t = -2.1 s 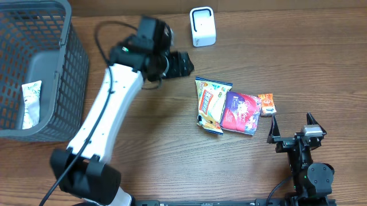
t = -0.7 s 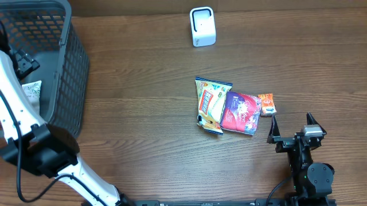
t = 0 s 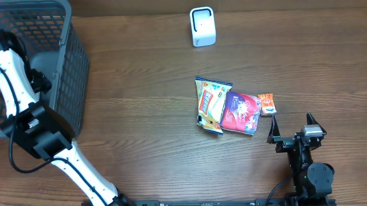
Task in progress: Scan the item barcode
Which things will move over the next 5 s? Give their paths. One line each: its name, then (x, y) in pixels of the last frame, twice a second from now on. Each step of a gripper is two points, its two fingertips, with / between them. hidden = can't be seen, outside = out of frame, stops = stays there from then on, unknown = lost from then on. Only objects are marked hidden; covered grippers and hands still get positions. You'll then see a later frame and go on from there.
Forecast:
white tube with gold cap: (31, 107) (31, 107) (31, 107) (31, 107) (30, 81) (43, 31) (102, 21) (170, 48) (184, 89) (180, 107) (179, 110)
robot's left gripper: (15, 107)/(42, 95) (19, 116)/(43, 102) (32, 121)/(52, 110) (43, 116)/(44, 116) (43, 93)/(43, 92) (37, 32)/(37, 32) (107, 9)/(108, 8) (178, 64)/(179, 64) (180, 100)/(181, 100) (165, 112)/(189, 109) (151, 79)/(181, 72)

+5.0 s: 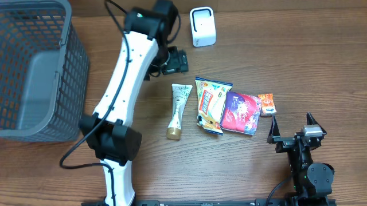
robot's left gripper: (151, 79)/(181, 72) (109, 66)/(143, 53) (43, 80)/(70, 52) stops
robot's right gripper: (273, 116)/(306, 114) (273, 116)/(306, 114) (273, 116)/(306, 114) (239, 151)/(261, 122) (246, 151)/(268, 114) (228, 105)/(221, 82) (185, 97)/(207, 99) (171, 90)/(187, 90) (168, 99)/(189, 102) (175, 113)/(187, 115) (186, 110)/(198, 112)

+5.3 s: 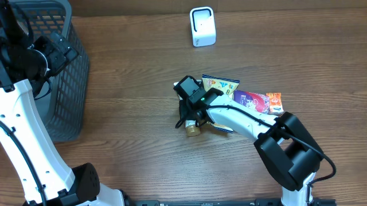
white tube with gold cap: (189, 107) (192, 88) (206, 51) (208, 23) (204, 22) (257, 19) (309, 15) hidden hidden hidden hidden
robot's right gripper: (184, 113)/(195, 112) (189, 113)/(190, 113) (206, 54)/(207, 54) (204, 27)/(206, 27) (201, 31)/(203, 31) (237, 10)/(239, 11) (359, 47)/(360, 49) outside outside outside (271, 61)/(280, 66)

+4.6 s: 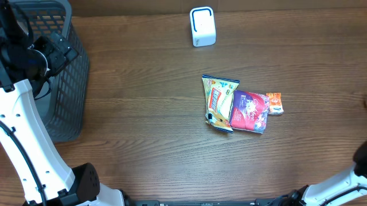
yellow snack bag: (220, 103) (220, 103) (216, 104) (188, 118) stops
purple and pink packet: (249, 112) (249, 112) (248, 112) (248, 112) (248, 112) (248, 112) (248, 112) (242, 110) (227, 106) (221, 105) (221, 105)
robot's right gripper: outside (252, 68)/(257, 69) (209, 100)/(210, 100) (182, 115)/(183, 115) (179, 109)/(196, 106) (217, 102)/(235, 101) (260, 99)/(279, 101) (255, 110)/(272, 114) (226, 98)/(239, 103) (236, 87)/(253, 92) (236, 93)/(256, 96)

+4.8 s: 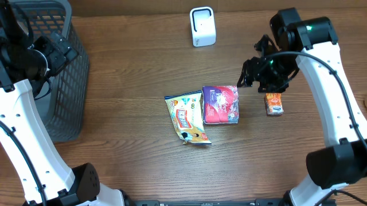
yellow snack bag: (188, 118) (188, 118) (188, 118) (188, 118) (188, 118) (183, 119) (178, 120) (178, 120) (177, 121) stops
purple and pink packet: (221, 105) (221, 105) (221, 105) (222, 105) (222, 105) (215, 102) (206, 99) (206, 100) (214, 97) (236, 93) (248, 98)
robot's left gripper: (45, 80)/(71, 52) (46, 79)/(73, 52) (124, 83)/(152, 72) (188, 98)/(208, 96) (208, 120)/(220, 118) (206, 115)/(206, 115) (196, 112)/(197, 112) (198, 114)/(198, 114) (184, 122)/(202, 117) (176, 107)/(195, 101) (173, 107)/(193, 102)
robot's right gripper: (238, 87)/(257, 91) (243, 101)/(265, 102) (247, 90)/(279, 93) (262, 77)/(294, 82) (263, 77)/(296, 81) (251, 77)/(280, 82) (223, 90)/(240, 97) (208, 102)/(223, 110) (218, 107)/(219, 108) (261, 82)/(261, 82) (257, 102)/(259, 102)

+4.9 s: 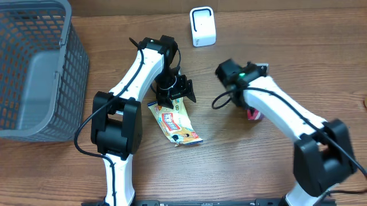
purple and pink packet: (252, 97) (231, 103) (224, 105) (224, 105) (224, 105) (222, 107) (231, 107) (231, 107) (220, 105) (183, 93) (143, 83)
robot's left gripper: (174, 108)/(193, 101) (170, 109)/(190, 103) (168, 110)/(189, 105) (185, 103)/(198, 100) (188, 104)/(201, 101) (188, 109)/(204, 105) (206, 110)/(220, 106) (208, 114)/(222, 110) (214, 113)/(214, 113) (167, 91)/(167, 91) (150, 74)/(150, 74)
robot's right gripper: (263, 100)/(264, 100) (215, 111)/(230, 110) (230, 80)/(261, 84) (235, 92)/(260, 100) (229, 100)/(249, 106) (222, 107)/(243, 116) (232, 95)/(256, 101) (233, 100)/(257, 108) (234, 102)/(258, 110) (246, 94)/(273, 100) (246, 92)/(274, 98)

